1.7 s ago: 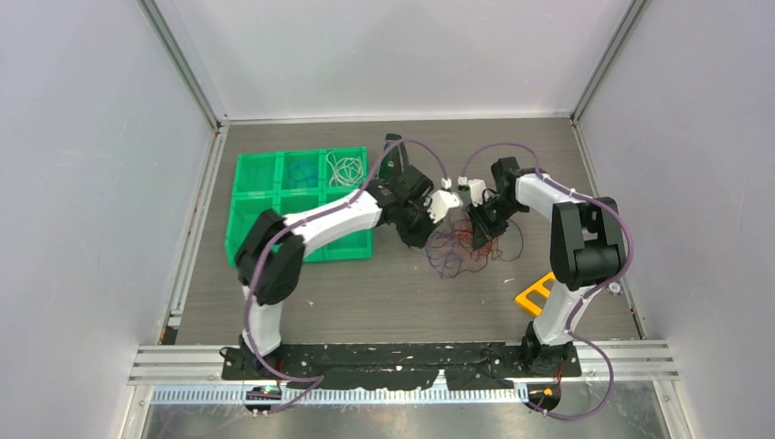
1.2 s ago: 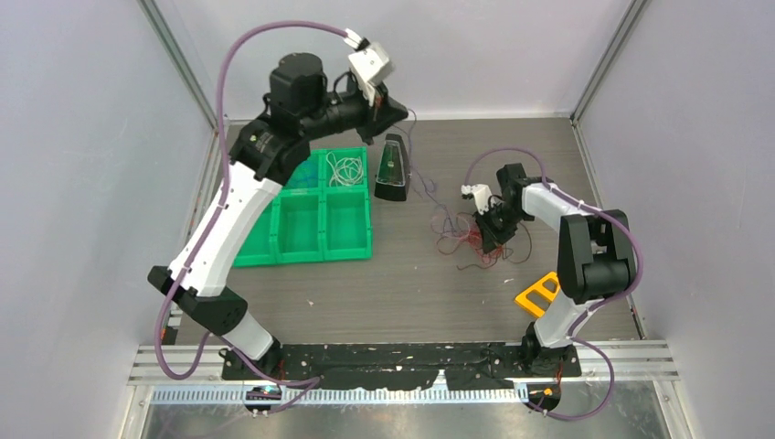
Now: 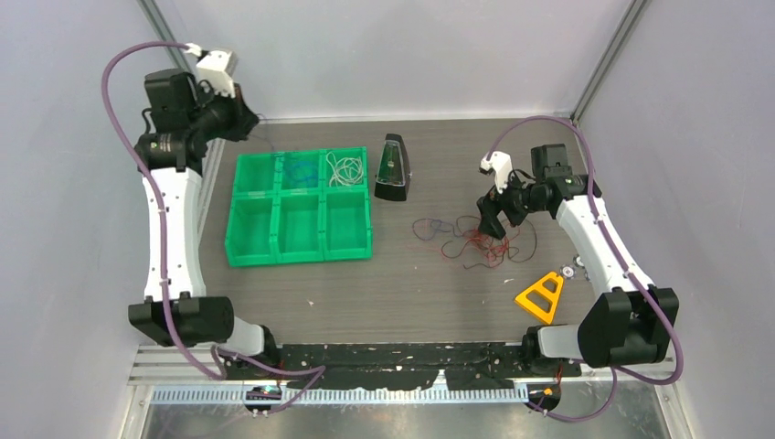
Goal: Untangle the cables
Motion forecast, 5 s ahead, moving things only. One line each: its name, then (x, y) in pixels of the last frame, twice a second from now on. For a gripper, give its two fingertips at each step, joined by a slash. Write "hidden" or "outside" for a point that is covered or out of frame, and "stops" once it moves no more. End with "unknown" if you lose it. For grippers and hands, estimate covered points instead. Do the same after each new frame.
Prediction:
purple cable: (264, 150) (258, 178) stops
long dark brown cable: (512, 241) (512, 241) (512, 241) (512, 241) (512, 241) (512, 238) (510, 220) (504, 183) (498, 146) (491, 142) (484, 150)
robot's left gripper: (258, 117)/(259, 117) (234, 141)/(235, 141) (250, 152)/(251, 152) (241, 149)/(267, 158) (233, 116)/(267, 128) (247, 126)/(280, 137) (295, 116)/(326, 139) (417, 135)/(432, 173) (466, 195)/(474, 229) (488, 204)/(489, 206) (493, 85)/(493, 86)
robot's right gripper: (480, 230)/(498, 207) (480, 229)/(499, 209) (485, 232)/(503, 216) (513, 237)/(533, 227) (526, 234)/(540, 228) (531, 227)/(534, 225) (528, 176)/(529, 176) (512, 110)/(513, 109) (519, 76)/(520, 76) (532, 69)/(533, 69) (509, 166)/(512, 165)

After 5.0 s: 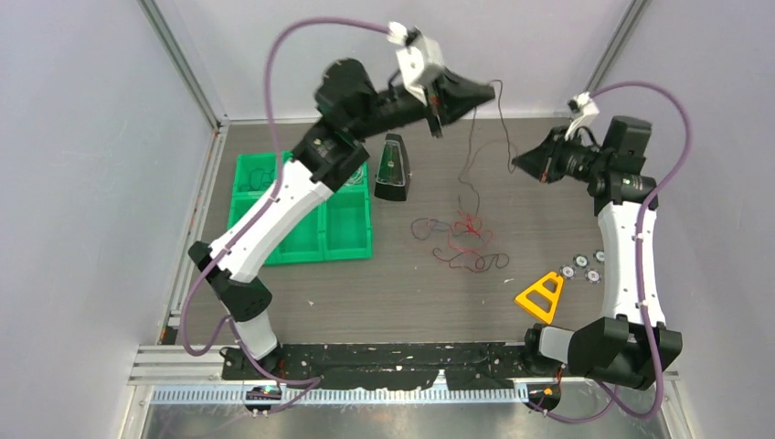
long dark brown cable: (483, 150) (478, 140) (466, 126) (446, 126) (392, 153) (389, 188) (360, 195) (342, 196) (333, 201) (341, 212) (346, 226)
red cable: (458, 241) (448, 242) (446, 245) (443, 245) stops
robot's left gripper: (495, 91)/(495, 93) (479, 66)/(479, 67) (477, 65)/(478, 66) (429, 12)/(430, 13) (383, 65)/(384, 67) (367, 138)/(367, 139) (330, 143)/(331, 143) (322, 133)/(322, 133) (315, 136)/(316, 137) (328, 139)/(329, 140) (331, 198)/(332, 198)
robot's right gripper: (512, 160)/(514, 160) (489, 192)/(511, 174) (431, 218)/(449, 191) (447, 222)/(457, 208) (464, 230)/(481, 199) (457, 197)/(475, 162) (453, 192)/(472, 161) (460, 107)/(480, 91) (451, 127)/(469, 123) (450, 132)/(469, 128) (449, 140)/(469, 135)

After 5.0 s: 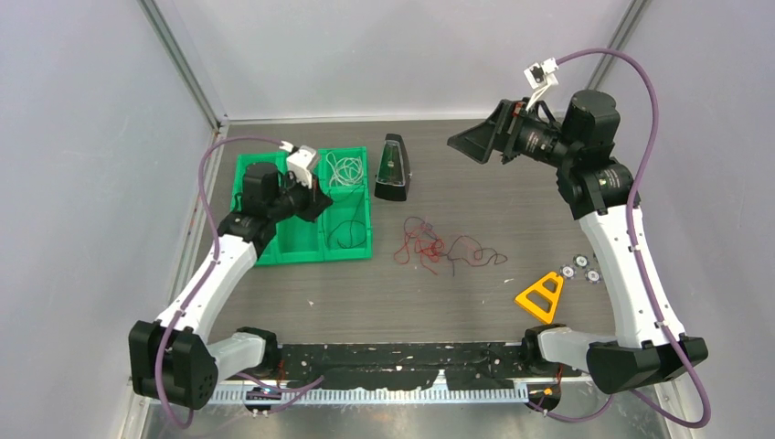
long dark brown cable: (346, 227) (349, 229) (349, 229) (351, 241) (355, 257) (356, 257) (356, 254) (357, 247) (349, 227) stops
robot's left gripper: (331, 200)/(332, 200) (350, 207)/(351, 207) (347, 198)/(360, 205) (341, 200)/(355, 215) (350, 233)/(350, 255) (383, 248)/(372, 268) (386, 250)/(379, 259) (378, 237)/(378, 238) (342, 189)/(342, 190) (335, 198)/(336, 199) (331, 197)/(331, 198)
robot's right gripper: (449, 140)/(469, 135) (448, 144)/(469, 140) (449, 149)/(471, 142) (448, 152)/(471, 145) (448, 159)/(471, 152) (448, 163)/(471, 156) (452, 165)/(476, 157) stops

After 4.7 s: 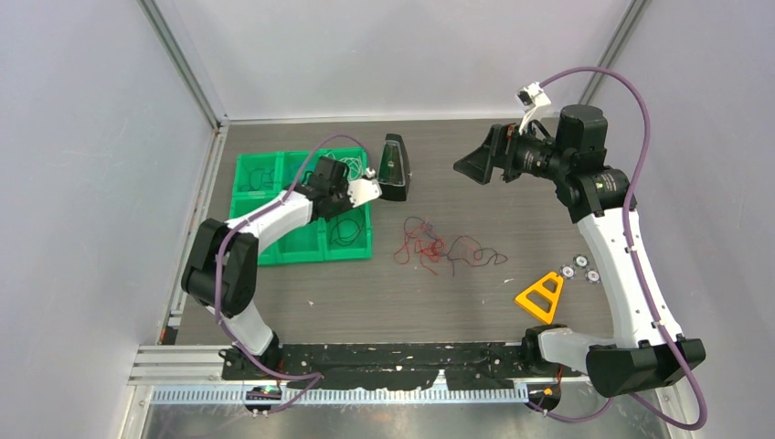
robot's left gripper: (333, 205)/(333, 206) (336, 197)/(336, 197) (356, 202)/(357, 203) (344, 210)/(348, 214) (338, 199)/(353, 216) (358, 197)/(364, 213) (387, 205)/(387, 225) (388, 208)/(387, 221) (376, 208)/(376, 209) (330, 197)/(331, 198) (337, 204)/(337, 205)
robot's right gripper: (456, 164)/(481, 157) (457, 164)/(482, 157) (459, 164)/(483, 157) (460, 164)/(484, 157) (459, 164)/(483, 157) (459, 167)/(483, 160) (473, 163)/(498, 158) (492, 159)/(518, 157) stops

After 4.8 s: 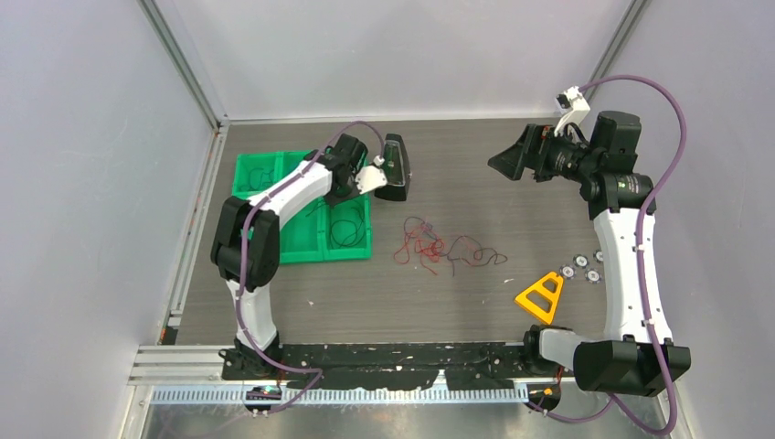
robot's left gripper: (331, 199)/(331, 200) (356, 207)/(356, 208) (352, 206)/(353, 207) (346, 205)/(357, 212) (350, 206)/(357, 211) (350, 212)/(360, 217) (353, 216)/(361, 220) (344, 212)/(351, 215) (317, 197)/(326, 198) (310, 196)/(319, 196) (302, 191)/(312, 190)
robot's right gripper: (491, 161)/(517, 159) (491, 161)/(517, 159) (491, 161)/(517, 159) (491, 161)/(517, 159) (472, 180)/(495, 175) (402, 219)/(414, 214) (384, 220)/(390, 217) (376, 217)/(377, 217) (347, 212)/(347, 211) (352, 215)/(353, 214) (353, 215)/(355, 209)

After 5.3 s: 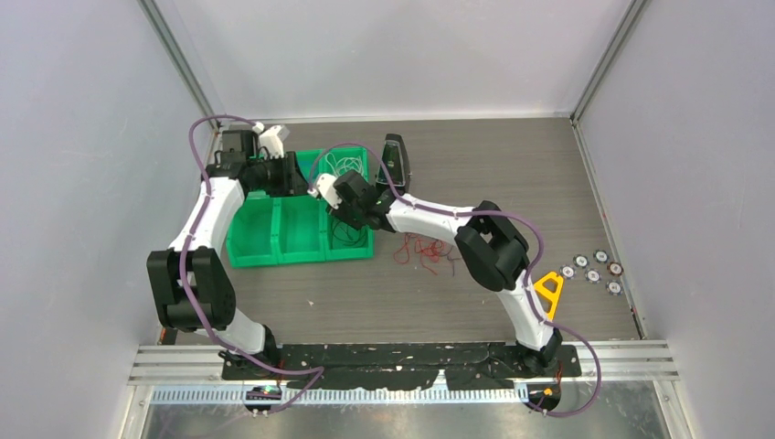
red cable: (437, 246) (437, 246) (437, 246) (437, 246) (437, 246) (437, 246) (437, 246) (437, 246) (436, 246) (428, 240) (432, 230)
short black cable: (477, 256) (477, 256) (477, 256) (477, 256) (477, 256) (477, 256) (479, 252) (480, 252) (479, 246) (476, 198) (470, 180)
robot's left gripper: (302, 191)/(312, 190) (300, 190)/(315, 189) (284, 176)/(314, 183) (351, 199)/(364, 227) (366, 210)/(373, 240) (363, 211)/(370, 241) (360, 213)/(367, 244) (362, 209)/(370, 240) (360, 209)/(369, 240) (358, 198)/(370, 232) (382, 163)/(398, 200)
robot's right gripper: (350, 218)/(355, 208) (349, 209)/(363, 186) (384, 214)/(400, 185) (444, 240)/(460, 224) (468, 254)/(481, 238) (485, 258)/(488, 252) (497, 236)/(498, 235) (485, 245)/(492, 237) (477, 240)/(479, 238) (485, 186)/(486, 186) (478, 164)/(479, 164)

